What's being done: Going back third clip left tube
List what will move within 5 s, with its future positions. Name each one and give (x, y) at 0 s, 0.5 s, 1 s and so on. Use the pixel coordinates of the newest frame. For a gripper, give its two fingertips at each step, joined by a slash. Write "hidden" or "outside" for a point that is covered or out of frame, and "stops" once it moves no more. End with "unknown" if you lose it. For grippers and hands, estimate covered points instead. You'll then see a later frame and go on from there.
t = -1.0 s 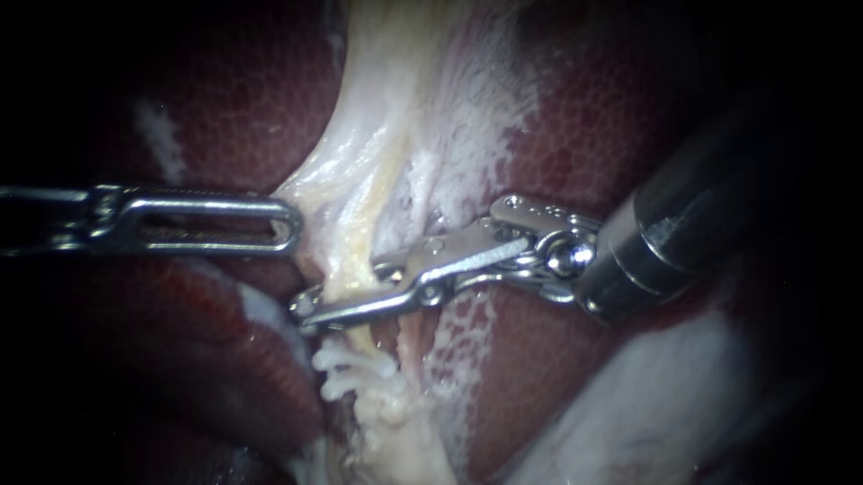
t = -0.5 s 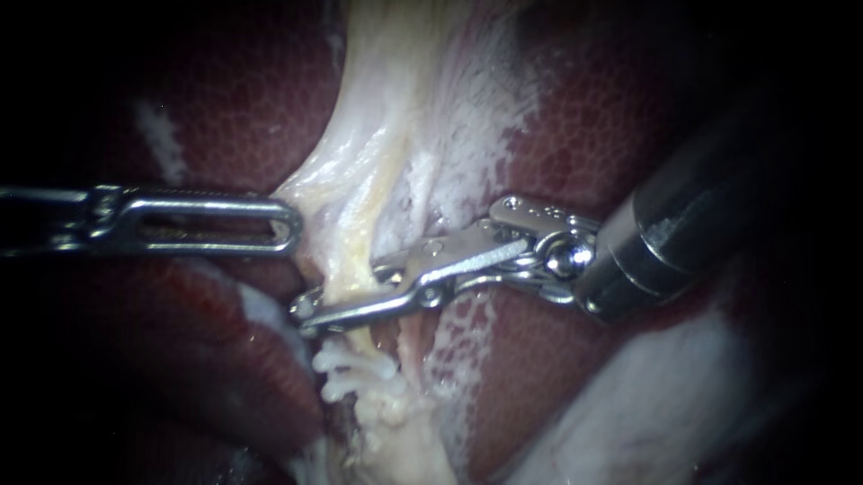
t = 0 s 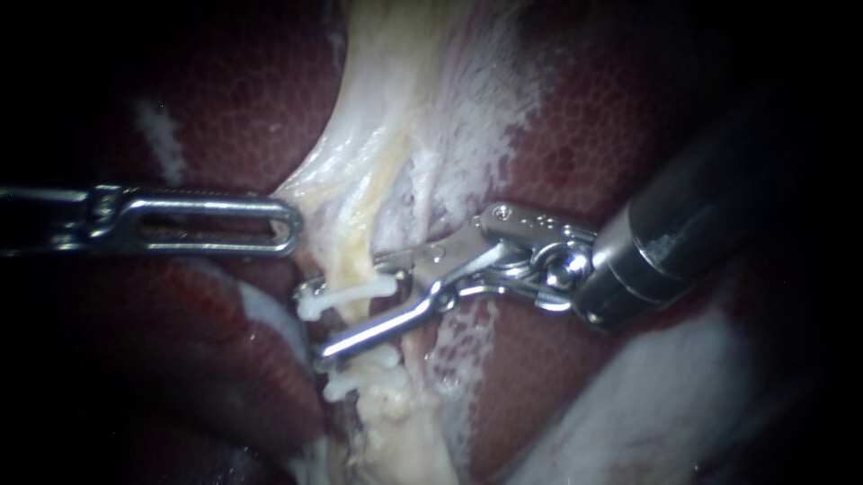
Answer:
white surgical clip: (347, 294) (351, 282) (337, 283) (328, 284) (323, 284) (326, 284) (359, 280) (352, 287) stops
pale yellow duct with gallbladder neck: (355, 238) (355, 233) (347, 233) (341, 234) (338, 234) (339, 234) (355, 232) stops
right gripper: (298, 290)/(318, 358) (302, 271)/(325, 358) (287, 275)/(313, 362) (279, 277)/(306, 365) (275, 277)/(302, 365) (278, 275)/(303, 363) (309, 268)/(336, 356) (293, 278)/(316, 361) (302, 271)/(325, 356) (342, 257)/(369, 339) (399, 238)/(426, 325)

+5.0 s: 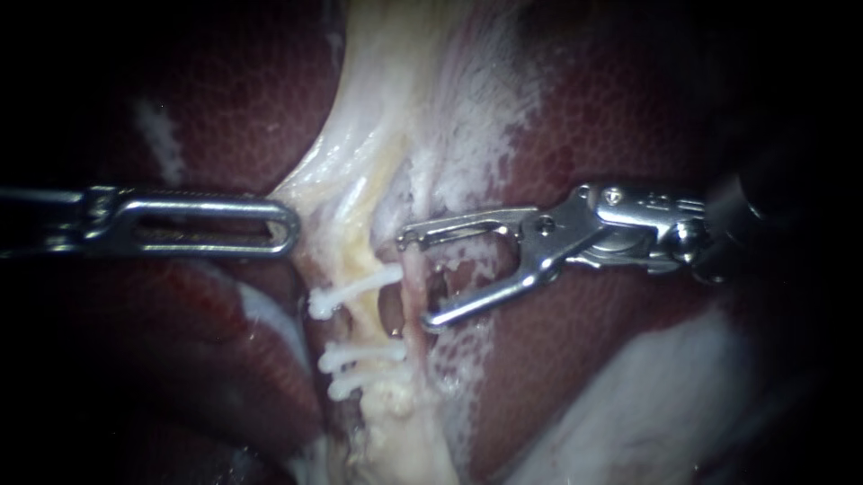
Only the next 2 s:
white surgical clip: (355, 290) (353, 290) (355, 290) (376, 288) (395, 288)
white surgical clip: (361, 354) (361, 354) (361, 354) (379, 354) (390, 354)
white surgical clip: (367, 377) (367, 377) (367, 377) (381, 377) (391, 377)
pale yellow duct with gallbladder neck: (355, 237) (355, 237) (355, 237) (376, 237) (395, 238)
left gripper: (297, 226)/(291, 234) (297, 226)/(291, 234) (297, 226)/(291, 234) (321, 231)/(316, 238) (351, 237)/(345, 244)
right gripper: (399, 238)/(426, 325) (480, 222)/(506, 317) (515, 202)/(539, 295) (523, 207)/(546, 300) (525, 207)/(547, 300)

